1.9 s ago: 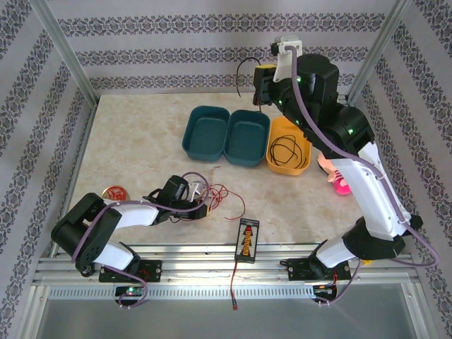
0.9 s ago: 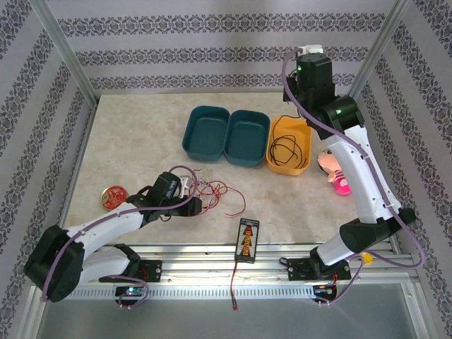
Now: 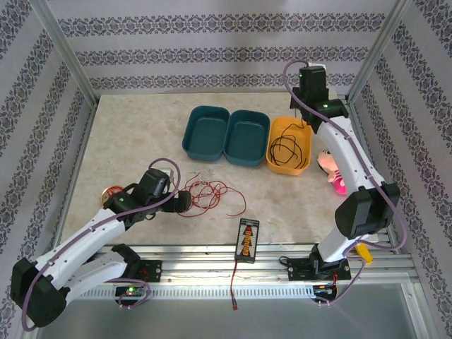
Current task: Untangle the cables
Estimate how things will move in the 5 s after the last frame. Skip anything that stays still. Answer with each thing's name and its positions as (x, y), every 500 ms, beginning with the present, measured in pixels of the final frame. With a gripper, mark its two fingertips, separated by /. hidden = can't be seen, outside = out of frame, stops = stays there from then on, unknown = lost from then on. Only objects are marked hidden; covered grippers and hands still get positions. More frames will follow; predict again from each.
black cable: (290, 134) (291, 144) (291, 148) (293, 150) (293, 150) (292, 150) (292, 150) (292, 150) (292, 150) (291, 149) (286, 147)
robot's left gripper: (162, 196)/(186, 198) (157, 190)/(182, 191) (159, 188)/(184, 188) (161, 186)/(185, 187) (163, 183)/(188, 183) stops
robot's right gripper: (308, 93)/(308, 93) (298, 120)/(298, 120) (293, 135)/(297, 136) (296, 125)/(309, 126) (310, 131)/(322, 134) (312, 145)/(320, 148) (310, 148)/(316, 150) (310, 148)/(314, 149) (311, 149)/(312, 149) (308, 144)/(308, 144) (289, 134)/(289, 134)

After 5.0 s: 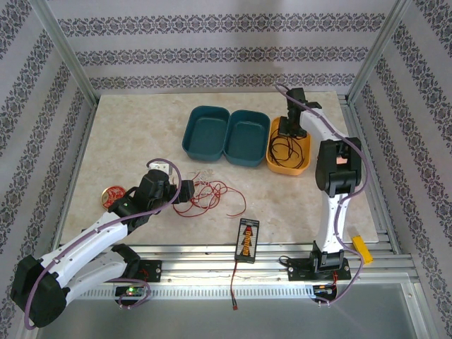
red cable: (223, 196) (223, 196) (223, 196) (223, 196) (223, 196) (223, 196) (222, 195) (219, 194) (216, 191) (218, 180) (226, 165)
robot's left gripper: (165, 184)/(189, 184) (166, 185)/(190, 184) (166, 186)/(190, 185) (165, 186)/(188, 182) (161, 190)/(182, 181) (164, 194)/(184, 185) (173, 194)/(188, 186) (177, 192)/(190, 185) (182, 189)/(188, 185) stops
robot's right gripper: (289, 134)/(289, 134) (288, 140)/(291, 140) (295, 127)/(304, 128) (265, 144)/(274, 144) (223, 180)/(231, 178) (228, 190)/(236, 188) (227, 194)/(238, 189) (222, 190)/(228, 186) (225, 180)/(225, 180) (227, 164)/(227, 164) (238, 149)/(238, 149)

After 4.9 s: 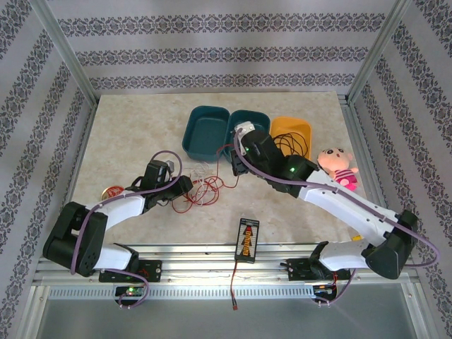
red cable: (223, 169) (239, 148) (245, 141) (250, 135) (252, 136) (249, 138) stops
robot's left gripper: (183, 188)/(191, 184) (181, 184)/(191, 179) (173, 182)/(189, 174) (168, 185)/(187, 177) (167, 188)/(186, 180) (167, 188)/(186, 180) (166, 188)/(185, 180) (165, 189)/(184, 180) (165, 189)/(184, 180) (165, 191)/(184, 183) (169, 189)/(188, 181)
robot's right gripper: (234, 152)/(234, 152) (264, 139)/(264, 139) (276, 136)/(276, 136) (271, 115)/(271, 115) (272, 118)/(272, 118) (265, 122)/(265, 122) (258, 124)/(258, 124) (254, 133)/(260, 131) (251, 119)/(263, 116) (238, 149)/(249, 148) (221, 174)/(233, 175)

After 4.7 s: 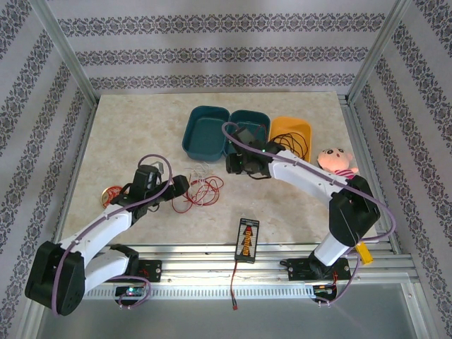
red cable: (202, 193) (202, 193) (202, 193) (202, 193) (201, 193) (201, 189) (201, 184) (201, 179) (200, 172) (198, 165) (196, 154)
robot's left gripper: (165, 191)/(185, 183) (170, 189)/(189, 181) (172, 187)/(189, 180) (172, 187)/(189, 180) (172, 187)/(189, 180) (172, 184)/(189, 178) (172, 185)/(188, 180) (173, 183)/(189, 178) (175, 185)/(191, 180) (178, 184)/(192, 179) (180, 185)/(193, 180)
robot's right gripper: (231, 165)/(243, 165) (218, 176)/(229, 176) (209, 177)/(219, 178) (207, 183)/(213, 184) (208, 184)/(209, 184) (202, 176)/(202, 176) (202, 168)/(202, 168) (206, 159)/(206, 159) (207, 153)/(207, 153) (202, 145)/(202, 145) (197, 129)/(197, 129)

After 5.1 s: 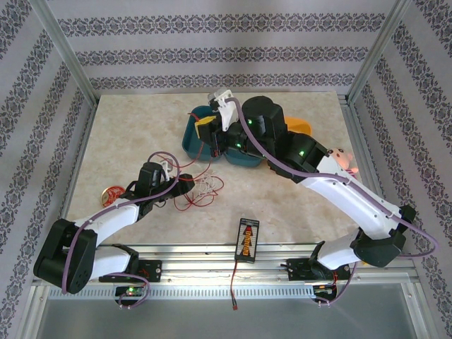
red cable: (196, 151) (198, 145) (221, 140) (248, 140) (251, 144) (247, 142) (246, 142) (245, 144) stops
robot's left gripper: (180, 185)/(193, 180) (178, 184)/(191, 179) (173, 184)/(189, 178) (171, 185)/(189, 178) (169, 186)/(188, 179) (165, 185)/(185, 179) (161, 185)/(181, 179) stops
robot's right gripper: (197, 126)/(197, 126) (203, 118)/(203, 118) (226, 112)/(226, 112) (259, 113)/(259, 113) (255, 115)/(255, 115) (247, 108)/(247, 108) (248, 108)/(248, 108) (248, 119)/(248, 119) (245, 130)/(245, 130) (240, 133)/(244, 132) (238, 130)/(247, 129)

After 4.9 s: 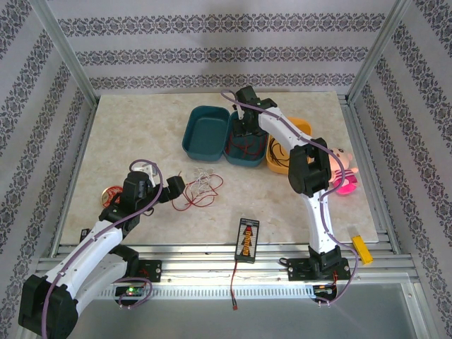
red cable: (198, 194) (198, 194) (198, 194) (198, 194) (198, 194) (198, 194) (197, 195) (198, 193) (202, 191) (204, 187) (206, 183)
robot's left gripper: (162, 187)/(181, 181) (163, 190)/(182, 184) (168, 194)/(185, 188) (179, 188)/(193, 183) (187, 183)/(198, 179) (189, 185)/(194, 183) (186, 187)/(186, 187) (182, 189)/(182, 189) (180, 191)/(181, 191) stops
robot's right gripper: (238, 133)/(246, 131) (241, 123)/(252, 122) (227, 168)/(241, 164) (215, 195)/(232, 187) (210, 204)/(218, 202) (209, 202)/(216, 201) (210, 199)/(210, 199) (220, 186)/(220, 186) (225, 173)/(225, 173) (230, 160)/(230, 160) (233, 143)/(233, 143)

